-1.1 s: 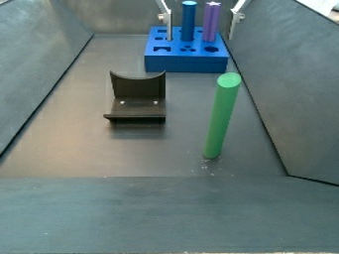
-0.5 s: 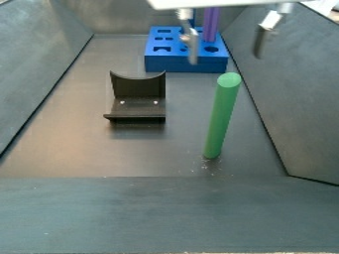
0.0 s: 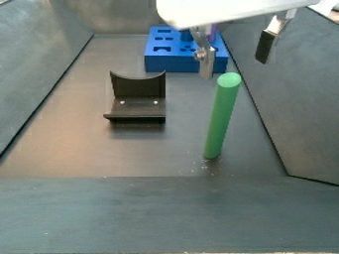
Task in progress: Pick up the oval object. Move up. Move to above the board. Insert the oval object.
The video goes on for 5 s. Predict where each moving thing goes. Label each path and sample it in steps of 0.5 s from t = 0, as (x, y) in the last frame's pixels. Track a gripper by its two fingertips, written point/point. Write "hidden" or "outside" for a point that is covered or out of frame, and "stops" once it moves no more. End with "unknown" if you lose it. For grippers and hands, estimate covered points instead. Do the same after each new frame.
green oval peg: (221, 116) (221, 116) (221, 116) (222, 115) (221, 115) (217, 111) (220, 92) (240, 78) (254, 45) (237, 18) (215, 7)
gripper: (209, 75)/(257, 62) (214, 91)/(246, 70) (209, 109)/(236, 83) (221, 112)/(232, 100) (221, 112)/(231, 99) (215, 110)/(225, 98) (219, 86)/(230, 75) (242, 71)/(252, 59) (263, 32)/(272, 21) outside outside

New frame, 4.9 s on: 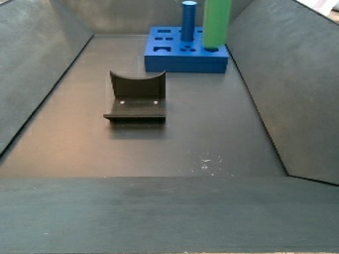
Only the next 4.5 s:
green oval peg: (218, 7) (204, 5) hidden hidden hidden hidden hidden (191, 6) (188, 9) (186, 11)
gripper: outside outside outside outside outside outside outside outside outside (180, 5)/(192, 4)

